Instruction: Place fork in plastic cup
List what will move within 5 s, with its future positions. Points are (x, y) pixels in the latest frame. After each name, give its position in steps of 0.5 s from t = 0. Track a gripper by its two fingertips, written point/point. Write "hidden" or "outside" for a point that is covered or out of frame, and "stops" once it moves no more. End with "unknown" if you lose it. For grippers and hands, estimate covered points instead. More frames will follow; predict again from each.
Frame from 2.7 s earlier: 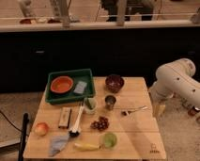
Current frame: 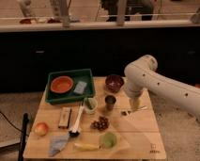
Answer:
robot's right gripper: (134, 112)/(123, 92) (146, 111)/(136, 91) (149, 111)/(141, 92) (146, 113)/(137, 95) (145, 116)/(135, 99) (144, 118)/(134, 101) (142, 119)/(133, 102) (144, 119)/(134, 102) (144, 119)/(134, 103) stops

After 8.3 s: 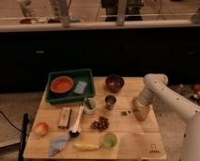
silver metal fork: (134, 111) (134, 111) (133, 112) (133, 112) (132, 112) (132, 113) (132, 113) (131, 114) (131, 114) stops
robot's right gripper: (143, 119)/(135, 105) (143, 119)/(135, 105) (144, 119)/(135, 104) (144, 119)/(135, 104) (143, 118)/(136, 105) (143, 117)/(137, 107) (142, 114)/(139, 109) (142, 111)/(140, 108) (140, 111)/(139, 109) (140, 112)/(139, 110) (139, 114)/(138, 112)

